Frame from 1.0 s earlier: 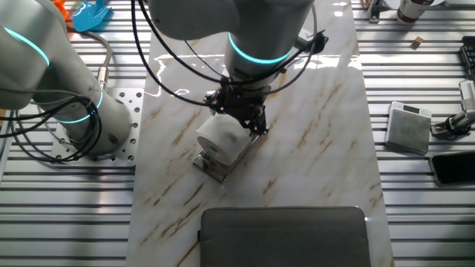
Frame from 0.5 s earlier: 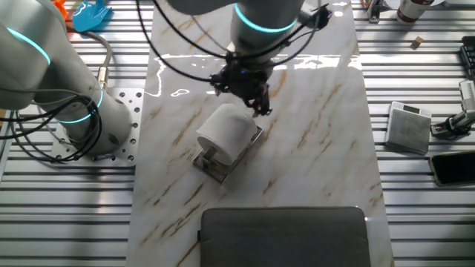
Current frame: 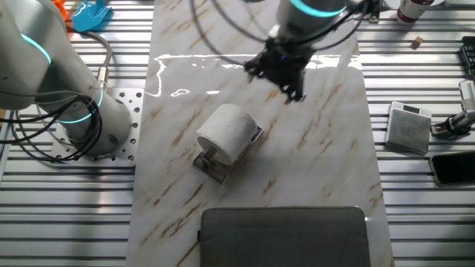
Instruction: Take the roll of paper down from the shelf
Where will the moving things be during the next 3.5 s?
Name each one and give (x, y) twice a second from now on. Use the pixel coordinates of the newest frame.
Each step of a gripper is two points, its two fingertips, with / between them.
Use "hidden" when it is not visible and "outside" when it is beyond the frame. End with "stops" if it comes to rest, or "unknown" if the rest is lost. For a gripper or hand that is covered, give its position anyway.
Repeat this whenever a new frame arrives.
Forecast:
gripper: (254, 78)/(288, 99) (271, 69)/(304, 89) (278, 73)/(308, 91) (285, 81)/(296, 88) (290, 85)/(291, 85) (291, 85)/(291, 85) (308, 110)/(308, 110) (329, 129)/(329, 129)

